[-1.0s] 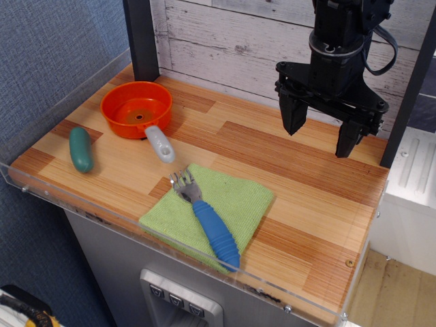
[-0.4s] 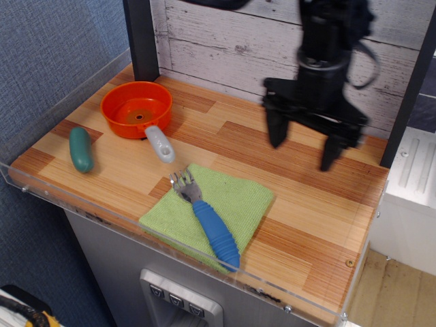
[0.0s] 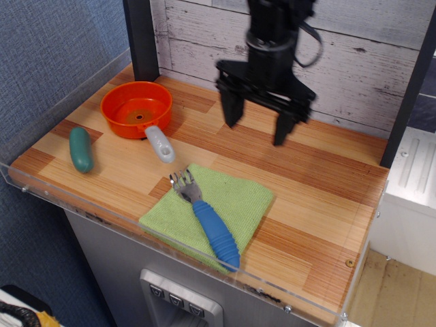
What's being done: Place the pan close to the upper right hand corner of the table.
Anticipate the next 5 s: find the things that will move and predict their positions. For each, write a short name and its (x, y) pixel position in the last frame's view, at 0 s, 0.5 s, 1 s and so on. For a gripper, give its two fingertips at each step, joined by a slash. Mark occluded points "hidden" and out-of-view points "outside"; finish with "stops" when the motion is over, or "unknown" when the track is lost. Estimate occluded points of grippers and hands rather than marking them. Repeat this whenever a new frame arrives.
orange pan with gray handle: (139, 114) (139, 114) (138, 115) (137, 115) (136, 116) (133, 116) (131, 113) (143, 109) (164, 106) (219, 119) (264, 129)
black robot gripper: (230, 127)/(278, 145) (186, 111)/(230, 125) (157, 105)/(197, 115) (153, 112)/(184, 121) (149, 120)/(172, 126) (152, 121)/(164, 124) (151, 118)/(162, 121) (163, 113)/(174, 118) (186, 112)/(196, 117) (240, 131)/(250, 137) (285, 145)/(295, 151)

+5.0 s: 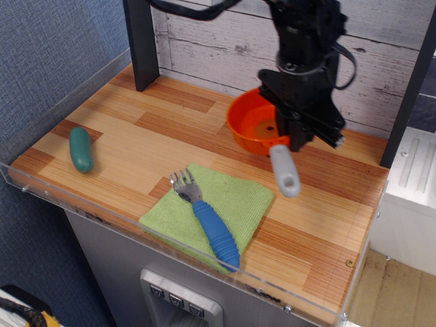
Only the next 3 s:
orange pan with gray handle: (264, 129) (303, 148) (322, 160) (327, 161) stops
black robot gripper: (285, 145)/(295, 151) (321, 167)/(332, 173) (337, 180)/(349, 187) (334, 174)/(360, 196) (315, 163)/(350, 192) (270, 142)/(310, 168) (225, 121)/(269, 145)

